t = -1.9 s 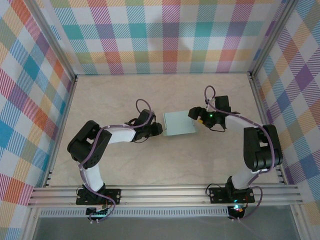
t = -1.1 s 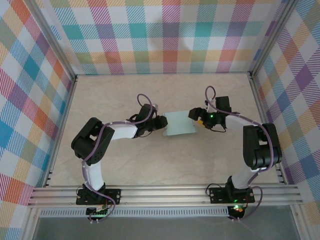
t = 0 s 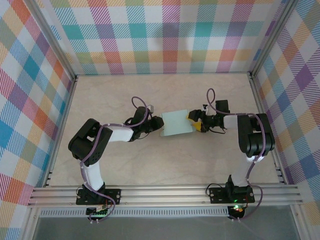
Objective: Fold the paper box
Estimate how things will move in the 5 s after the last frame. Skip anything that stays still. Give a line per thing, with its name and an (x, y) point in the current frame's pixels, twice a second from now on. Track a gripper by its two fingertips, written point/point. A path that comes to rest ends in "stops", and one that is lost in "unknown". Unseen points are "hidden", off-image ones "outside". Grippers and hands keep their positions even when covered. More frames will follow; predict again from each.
light blue paper box: (177, 123) (175, 122) (175, 122) (175, 119) (179, 112) (179, 112) (180, 110) (181, 109) (181, 109) (179, 111) (177, 114)
robot's left gripper: (160, 123)/(162, 122) (159, 122)/(160, 121) (158, 122)/(160, 121) (152, 121)/(158, 120) (155, 115)/(166, 125) (168, 118)/(172, 129) (167, 112)/(171, 118) (167, 113)/(169, 116) (167, 114)/(169, 117) (165, 116)/(167, 119) (163, 121)/(164, 124)
robot's right gripper: (186, 118)/(191, 125) (182, 118)/(187, 125) (183, 118)/(186, 123) (184, 116)/(186, 121) (188, 111)/(190, 115) (189, 111)/(190, 115) (190, 109)/(191, 114) (190, 109)/(191, 113) (190, 109)/(191, 113) (190, 107)/(192, 115) (193, 107)/(196, 116)

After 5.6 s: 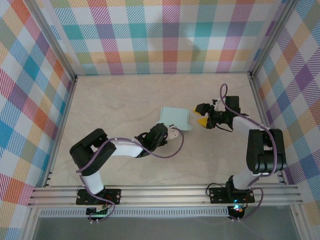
light blue paper box: (174, 118) (174, 118) (173, 118) (173, 118) (170, 120) (168, 121) (166, 121) (165, 120) (165, 119) (165, 117) (165, 114)
robot's left gripper: (164, 126)/(166, 131) (159, 124)/(167, 140) (149, 101)/(159, 102) (156, 113)/(161, 111) (157, 116)/(160, 115) (152, 115)/(154, 115) (152, 115)/(154, 115) (152, 116)/(154, 114) (148, 115)/(154, 108) (151, 118)/(152, 110) (153, 114)/(153, 104)
robot's right gripper: (193, 111)/(198, 120) (187, 112)/(193, 121) (185, 114)/(190, 119) (183, 111)/(187, 114) (183, 114)/(189, 120) (182, 111)/(186, 117) (175, 112)/(180, 119) (173, 113)/(176, 117) (175, 113)/(177, 117) (175, 111)/(177, 115) (175, 108)/(175, 112)

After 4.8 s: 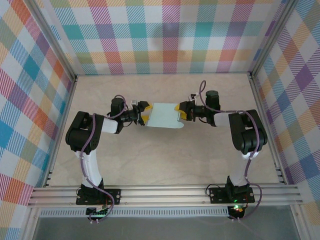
light blue paper box: (165, 116) (165, 112) (165, 111) (164, 112) (164, 114) (163, 117) (162, 120) (161, 121) (162, 121) (163, 121) (166, 123)
robot's left gripper: (152, 116)/(152, 107) (154, 111)/(153, 105) (154, 111)/(153, 104) (154, 110)/(154, 105) (154, 115)/(153, 110) (150, 123)/(149, 117) (149, 124)/(148, 117) (150, 125)/(149, 119) (149, 126)/(149, 118) (134, 118)/(143, 104) (120, 111)/(136, 114)
robot's right gripper: (175, 109)/(176, 113) (175, 106)/(176, 111) (175, 106)/(175, 111) (175, 106)/(175, 111) (179, 105)/(180, 115) (185, 108)/(193, 108) (175, 128)/(180, 113) (174, 127)/(176, 114) (175, 125)/(175, 118) (176, 127)/(176, 120) (181, 130)/(182, 124)

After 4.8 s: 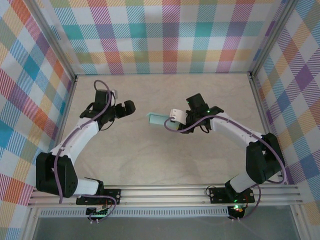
light blue paper box: (165, 121) (169, 126) (168, 128) (168, 132) (168, 134) (169, 135) (169, 136) (169, 136) (170, 137) (170, 137) (175, 134)
robot's left gripper: (116, 112)/(132, 107) (137, 111)/(147, 124) (153, 121)/(155, 136) (157, 130)/(157, 137) (157, 130)/(157, 137) (158, 132)/(158, 138) (159, 133)/(159, 140) (159, 133)/(159, 140) (159, 134)/(159, 140) (160, 135)/(159, 141) (163, 131)/(164, 137)
robot's right gripper: (178, 128)/(179, 121) (182, 134)/(184, 127) (182, 137)/(183, 130) (183, 140)/(184, 134) (182, 139)/(185, 126) (188, 130)/(195, 124) (188, 133)/(193, 129) (188, 132)/(190, 131) (190, 132)/(191, 131) (190, 132)/(190, 131) (193, 127)/(193, 127)

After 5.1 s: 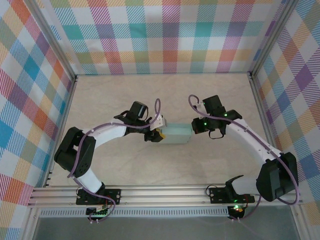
robot's left gripper: (164, 131)/(164, 137) (166, 130)/(167, 136) (167, 129)/(168, 135) (162, 126)/(167, 140) (149, 121)/(162, 130) (158, 124)/(163, 128) (158, 127)/(161, 129) (161, 129)/(161, 129) (162, 127)/(162, 127) (163, 127)/(163, 127) (164, 125)/(164, 125)

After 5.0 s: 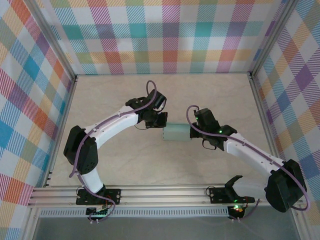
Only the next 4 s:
robot's left gripper: (164, 125)/(164, 125) (164, 127)/(164, 127) (164, 129)/(164, 129) (165, 129)/(165, 129) (159, 130)/(168, 132) (158, 123)/(173, 121) (162, 128)/(173, 123) (165, 127)/(171, 124) (163, 128)/(170, 123)
robot's right gripper: (193, 127)/(193, 127) (193, 129)/(193, 129) (188, 131)/(195, 130) (188, 127)/(197, 127) (189, 130)/(198, 130) (185, 125)/(198, 125) (189, 118)/(197, 123) (190, 123)/(194, 126) (191, 123)/(196, 127)

